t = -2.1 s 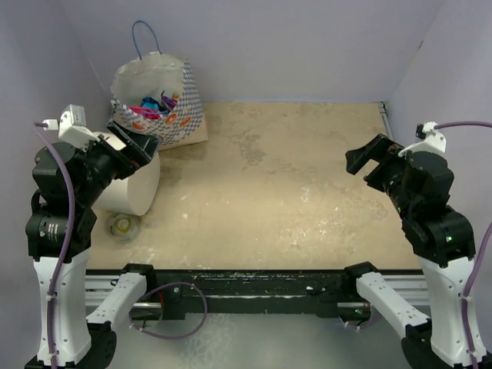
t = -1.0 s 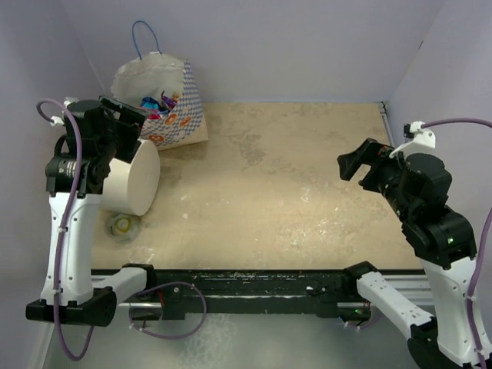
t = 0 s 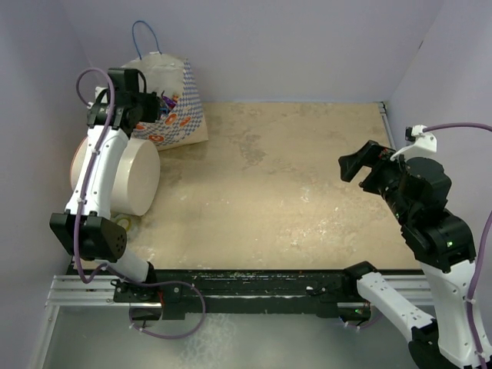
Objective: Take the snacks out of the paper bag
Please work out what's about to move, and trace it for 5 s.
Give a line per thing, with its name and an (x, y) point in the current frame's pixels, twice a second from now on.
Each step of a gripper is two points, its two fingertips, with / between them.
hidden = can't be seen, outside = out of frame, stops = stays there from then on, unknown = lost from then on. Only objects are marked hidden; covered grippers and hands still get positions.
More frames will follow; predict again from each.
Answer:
blue checkered paper bag: (159, 104) (163, 109) (178, 120) (195, 131) (211, 141) (213, 142) stops
purple snack packet: (168, 102) hidden hidden hidden (224, 147) stops
orange snack packet: (175, 98) hidden hidden hidden (232, 141) stops
robot's left gripper: (163, 106)/(163, 103) (198, 106)/(198, 106) (247, 137)/(247, 137) (231, 193)/(231, 193) (172, 211)/(173, 209) (171, 169)/(195, 156) (168, 87)/(194, 76) (195, 65)/(214, 59) (210, 61)/(210, 61) (207, 69)/(207, 69) (208, 75)/(208, 75)
robot's right gripper: (341, 157)/(371, 165) (339, 157)/(369, 165) (337, 155)/(366, 163) (327, 152)/(355, 160) (288, 136)/(312, 139) (260, 106)/(283, 106) (273, 132)/(296, 131) (301, 155)/(328, 152) (292, 164)/(317, 158) (242, 167)/(255, 141) (215, 192)/(213, 163)

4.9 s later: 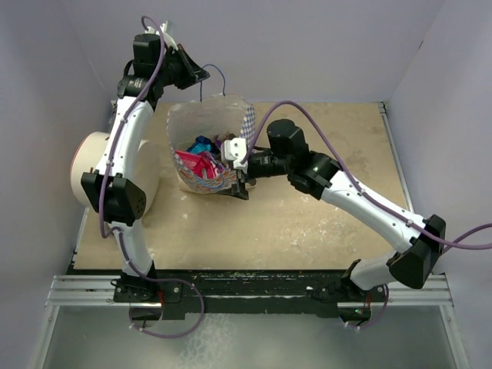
blue checkered paper bag: (211, 145) (211, 149) (223, 173) (228, 180) (223, 178) (223, 178) (223, 177) (223, 176) (211, 161) (229, 183) (233, 185)
purple snack packet: (222, 147) (221, 147) (228, 169) (230, 176) (229, 175) (229, 175) (229, 175) (230, 175) (222, 157) (234, 179) (237, 183)
orange snack packet: (231, 141) (234, 144) (241, 163) (241, 167) (238, 165) (238, 165) (239, 165) (240, 165) (232, 149) (244, 168) (247, 173)
pink snack packet: (196, 164) (195, 172) (232, 201) (241, 202) (236, 197) (236, 197) (236, 198) (236, 199) (226, 183) (243, 202) (247, 207)
robot's left gripper: (209, 74)/(209, 74) (207, 78)/(207, 78) (194, 103)/(194, 103) (184, 123)/(188, 120) (163, 114)/(187, 106) (173, 121)/(180, 112) (180, 106)/(182, 103) (183, 103)/(183, 103) (178, 85)/(178, 85) (179, 107)/(179, 106) (182, 117)/(185, 111)
robot's right gripper: (217, 191)/(215, 159) (215, 179)/(215, 179) (259, 180)/(259, 180) (282, 176)/(282, 176) (275, 179)/(275, 179) (274, 181)/(274, 181) (274, 183)/(274, 183) (274, 182)/(274, 182) (265, 173)/(265, 173) (278, 170)/(278, 170) (274, 170)/(274, 170)

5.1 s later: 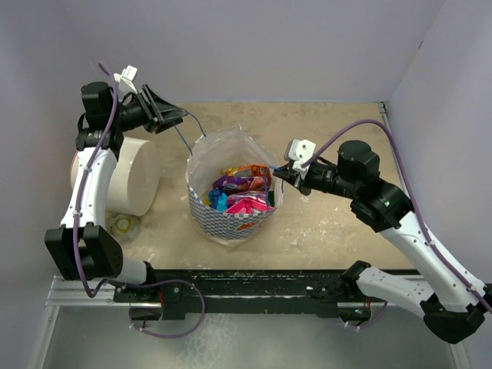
blue checkered paper bag: (233, 184) (232, 183) (226, 175) (210, 160) (210, 162) (210, 164) (211, 163) (212, 163) (214, 168) stops
purple snack packet: (237, 183) (237, 182) (234, 174) (221, 158) (221, 157) (221, 157) (222, 157) (222, 157) (221, 159) (221, 161) hidden
orange snack packet: (248, 173) (248, 172) (246, 166) (231, 151) (231, 151) (231, 151) (231, 151) (231, 151) (230, 152) stops
pink snack packet: (247, 207) (245, 206) (235, 201) (218, 185) (220, 189) (221, 192) (219, 192) (218, 192) (218, 196) stops
robot's left gripper: (183, 118)/(186, 112) (199, 121)/(201, 119) (198, 96)/(198, 96) (196, 93)/(196, 93) (204, 87)/(204, 87) (197, 73)/(197, 73) (196, 90)/(196, 90) (196, 99)/(196, 99) (192, 107)/(192, 107) (191, 113)/(191, 113) (192, 113)/(192, 113)
robot's right gripper: (274, 170)/(274, 170) (274, 170)/(274, 170) (263, 173)/(263, 173) (253, 188)/(253, 188) (264, 214)/(264, 214) (247, 204)/(247, 204) (266, 216)/(271, 196) (243, 170)/(254, 153) (224, 162)/(233, 152) (211, 175)/(223, 163) (218, 170)/(229, 160)

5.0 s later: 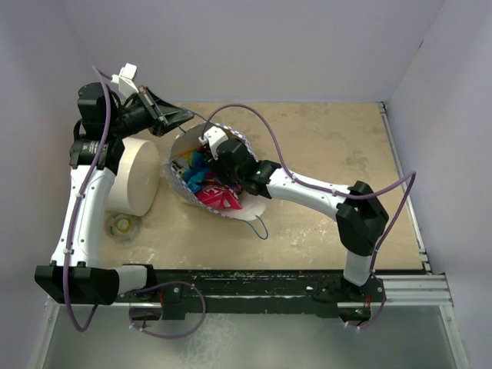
purple snack packet: hidden hidden hidden (212, 161) (279, 125) (333, 105) (335, 136) (336, 153) stops
robot's left gripper: (193, 113)/(193, 113) (194, 115)/(194, 115) (194, 115)/(194, 115) (194, 113)/(194, 113) (194, 116)/(194, 116) (194, 119)/(194, 119) stops
robot's right gripper: (218, 169)/(229, 160) (223, 165)/(229, 159) (225, 160)/(225, 160) (213, 158)/(213, 157) (289, 136)/(289, 136) (335, 138)/(335, 138) (351, 150)/(351, 150) (308, 137)/(327, 137) (265, 166)/(279, 160) (226, 164)/(235, 150) (223, 163)/(232, 150)

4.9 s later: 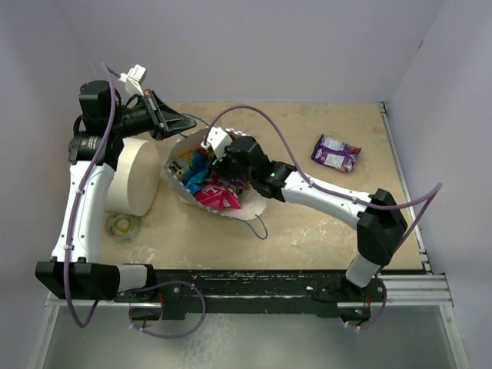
orange snack packet: (229, 159) hidden (229, 158) (229, 156) hidden (245, 145) (320, 124) (330, 140) (333, 145) (333, 147) (333, 150)
robot's right gripper: (218, 165)/(228, 152) (226, 164)/(234, 151) (230, 168)/(238, 154) (227, 159)/(228, 157) (219, 157)/(220, 155) (249, 161)/(251, 159) (321, 113)/(324, 113) (329, 137)/(330, 138) (336, 138)/(337, 139) (333, 145)/(334, 146) (339, 144)/(345, 149)

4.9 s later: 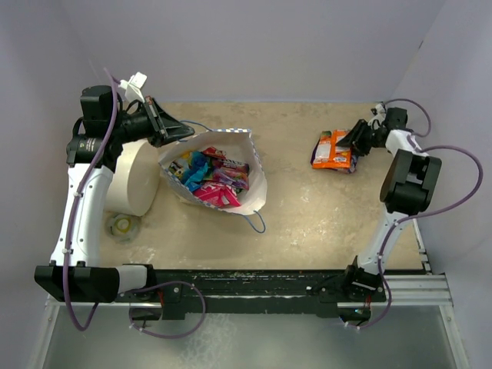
pink snack packet: (217, 194) (217, 194) (218, 198) (217, 199) (217, 201) (218, 204) (218, 202) (219, 200) (217, 189) (236, 171) (284, 146)
robot's right gripper: (337, 145)/(342, 150) (349, 153)/(358, 158) (301, 136)/(310, 138) (235, 181)/(240, 160) (220, 202)/(219, 184) (212, 212)/(208, 192) (205, 200)/(205, 197) (210, 189)/(210, 189) (216, 172)/(216, 172) (228, 146)/(228, 146) (307, 123)/(307, 123)

